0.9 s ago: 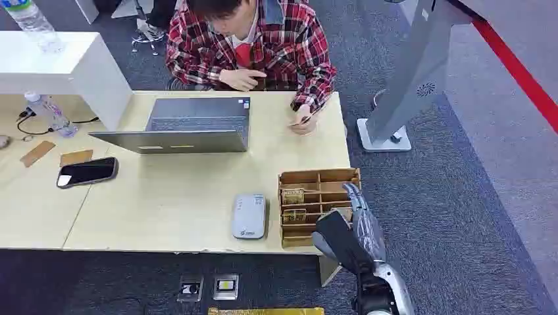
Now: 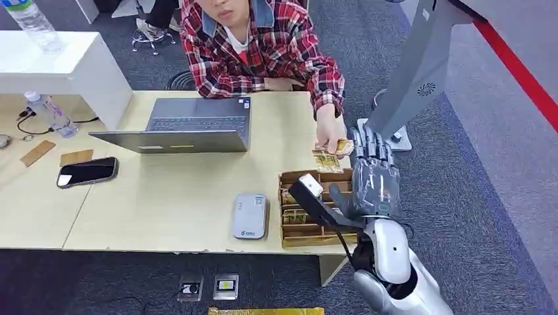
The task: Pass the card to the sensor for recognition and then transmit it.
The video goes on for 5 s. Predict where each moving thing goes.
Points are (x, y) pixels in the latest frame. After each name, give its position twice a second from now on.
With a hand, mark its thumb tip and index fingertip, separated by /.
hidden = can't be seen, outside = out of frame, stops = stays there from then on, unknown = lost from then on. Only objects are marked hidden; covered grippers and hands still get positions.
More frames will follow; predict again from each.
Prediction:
yellow patterned card: (327, 160) (330, 164) (332, 153) (275, 176) (250, 196) (247, 214) (244, 232) (255, 192) (266, 151) (293, 126) (310, 110)
robot hand: (333, 187)/(354, 129) (332, 177)/(347, 124) (335, 158)/(337, 144) (281, 178)/(278, 162) (256, 196)/(252, 180) (251, 213)/(247, 198) (246, 230)/(242, 215) (260, 193)/(257, 176) (274, 155)/(272, 137) (303, 137)/(306, 113) (330, 137)/(344, 90)
human hand on the right: (331, 151)/(317, 149) (332, 160)/(316, 156) (332, 154)/(319, 156) (309, 135)/(303, 146) (300, 127)/(296, 141) (299, 126)/(296, 141) (298, 125)/(296, 140) (299, 126)/(300, 136) (299, 128)/(305, 132) (306, 117)/(303, 124) (310, 109)/(296, 111)

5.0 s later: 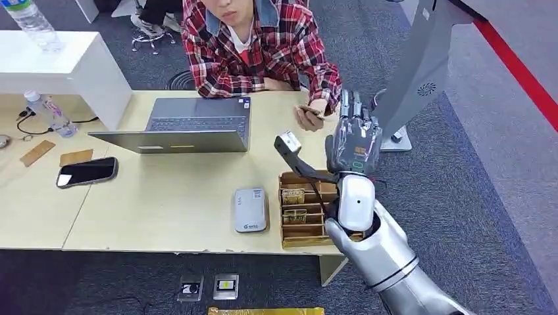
yellow patterned card: (310, 110) (296, 125) (297, 125) (296, 124) (296, 124) (296, 124) (296, 125) (296, 125) (298, 126) (300, 127) (304, 147)
robot hand: (330, 137)/(344, 90) (327, 168)/(345, 117) (334, 186)/(341, 160) (334, 203)/(337, 183) (335, 213)/(337, 192) (338, 218)/(341, 194) (342, 220)/(347, 194) (342, 220)/(347, 195) (340, 218)/(343, 198) (338, 218)/(342, 198) (340, 184)/(342, 165)
human hand on the left: (286, 83)/(292, 88) (274, 75)/(268, 82) (226, 89)/(220, 102) (218, 92)/(213, 105) (220, 91)/(217, 101) (223, 90)/(220, 101) (224, 90)/(220, 102) (223, 91)/(219, 103) (221, 92)/(216, 105) (219, 92)/(213, 105) (219, 91)/(212, 103)
human hand on the right: (310, 109)/(296, 111) (291, 119)/(283, 125) (286, 114)/(286, 130) (284, 114)/(285, 131) (284, 114)/(285, 131) (283, 114)/(285, 131) (283, 114)/(285, 131) (284, 114)/(286, 131) (286, 115)/(288, 132) (287, 116)/(290, 134) (293, 143)/(300, 153)

